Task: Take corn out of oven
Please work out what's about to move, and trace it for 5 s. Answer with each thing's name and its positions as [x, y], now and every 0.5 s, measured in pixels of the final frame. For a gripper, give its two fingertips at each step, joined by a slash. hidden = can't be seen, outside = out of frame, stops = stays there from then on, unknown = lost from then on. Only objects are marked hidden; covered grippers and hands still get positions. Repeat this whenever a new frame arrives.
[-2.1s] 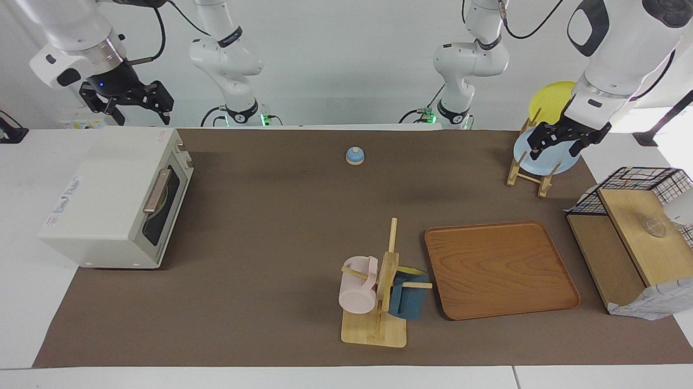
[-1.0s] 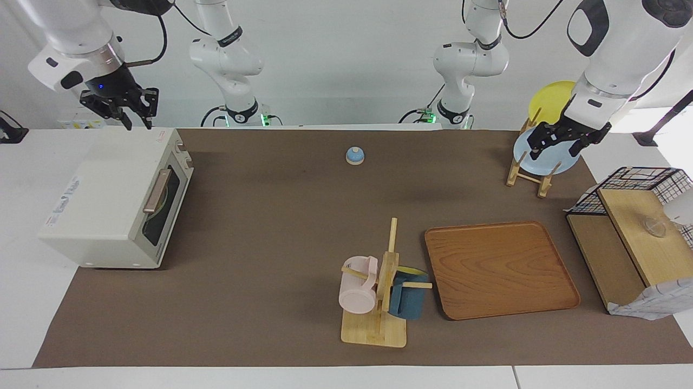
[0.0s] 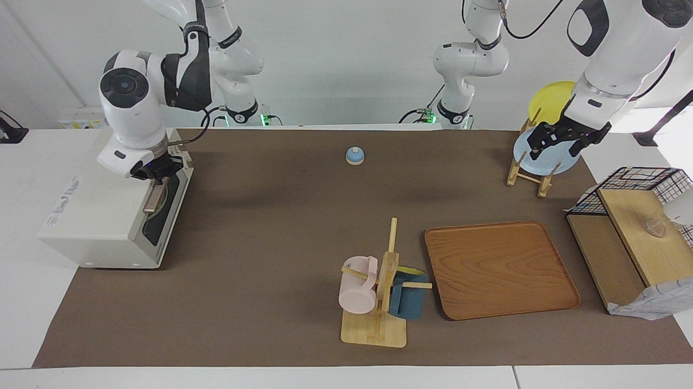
toaster oven door: [162, 207] [163, 208] [172, 210] [191, 217] [200, 221] stops
light green plate: hidden hidden [155, 200] [162, 200] [167, 201] [167, 201] [167, 201] [167, 201] [167, 203] [202, 201] [299, 201]
yellow corn cob: hidden hidden [154, 194] [163, 194] [171, 194] [171, 194] [171, 194] [171, 194] [172, 197] [199, 199] [291, 201]
robot's right gripper: [158, 182]/[158, 182] [161, 185]/[161, 185] [184, 193]/[184, 192] [227, 227]/[227, 227] [236, 235]/[244, 234] [226, 209]/[248, 206] [198, 198]/[221, 197] [193, 195]/[215, 194] [191, 198]/[204, 197] [219, 191]/[220, 190] [340, 189]/[341, 189]

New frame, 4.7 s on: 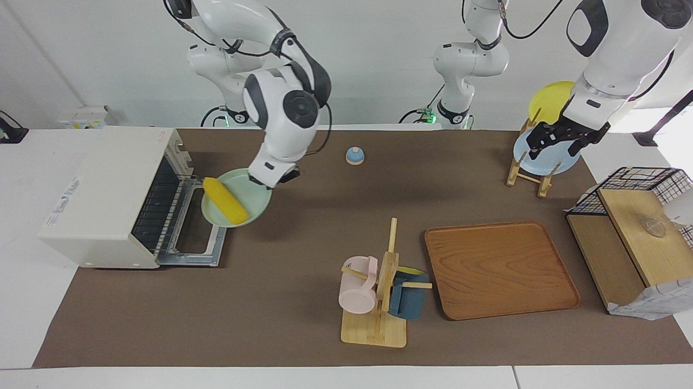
toaster oven door: [200, 221] [200, 221] [200, 221] [200, 221] [200, 221] [200, 221] [200, 221] [200, 221] [196, 219] [187, 215] [163, 208]
light green plate: [236, 198] [350, 205] [366, 212] stops
yellow corn cob: [225, 200] [346, 202] [366, 212] [367, 212] [367, 212] [367, 212] [372, 213] [472, 230] [488, 250] [497, 267] [497, 267]
robot's left gripper: [535, 156]/[572, 152] [534, 155]/[570, 151] [531, 156]/[566, 152] [462, 185]/[491, 176] [387, 219]/[408, 204] [364, 226]/[383, 212] [368, 225]/[380, 215] [467, 243]/[484, 237] [489, 274]/[507, 271] [494, 259]/[527, 255] [527, 158]/[562, 153]
robot's right gripper: [266, 188]/[267, 187] [376, 197]/[377, 197] [381, 208]/[397, 209] [279, 200]/[315, 204] [150, 166]/[193, 170] [181, 186]/[214, 184] [230, 224]/[231, 223] [233, 231]/[233, 231] [228, 231]/[228, 231] [210, 220]/[210, 220] [158, 201]/[160, 201]

